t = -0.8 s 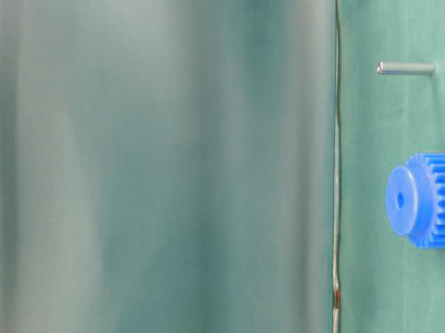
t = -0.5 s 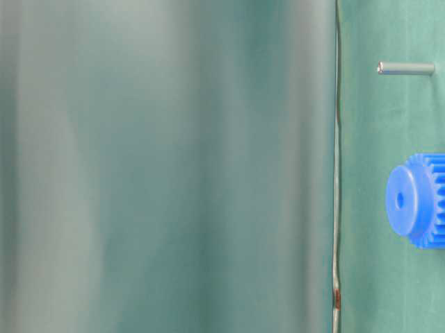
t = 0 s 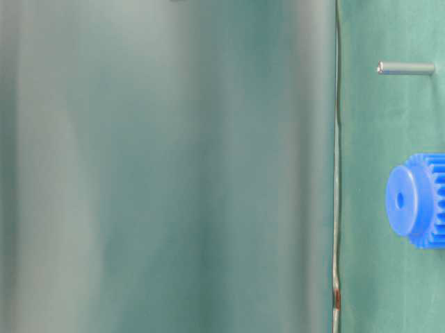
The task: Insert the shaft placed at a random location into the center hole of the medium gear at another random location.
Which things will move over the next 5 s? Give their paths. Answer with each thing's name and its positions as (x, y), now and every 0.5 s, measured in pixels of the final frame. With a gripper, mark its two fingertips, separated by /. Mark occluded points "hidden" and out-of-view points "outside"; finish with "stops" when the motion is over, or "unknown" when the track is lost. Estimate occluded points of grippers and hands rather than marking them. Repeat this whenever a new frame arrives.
silver metal shaft: (407, 68) (407, 68) (407, 68) (407, 68) (407, 68) (402, 70) (364, 74) (338, 75) (338, 97) (343, 156) (357, 202)
black robot gripper: outside (317, 58)/(303, 60) (372, 81)/(353, 75) (391, 83)/(370, 76) (391, 81)/(378, 78) (385, 82)/(378, 81) (347, 86)/(342, 85) (321, 88)/(316, 86) (320, 111)/(316, 108) (324, 168)/(320, 165) (336, 216)/(332, 212)

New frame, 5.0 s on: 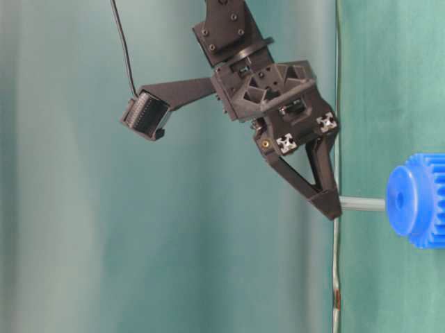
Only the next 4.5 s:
silver metal shaft: (357, 203) (358, 203) (389, 200) (411, 197) (416, 197) stops
black robot gripper: (337, 217)/(332, 213) (337, 217)/(333, 213) (369, 213)/(364, 209) (392, 210)/(386, 206) (396, 211)/(391, 207) (404, 216)/(386, 205) (373, 220)/(350, 205) (272, 212)/(260, 199) (277, 160)/(266, 150) (265, 74)/(255, 69)

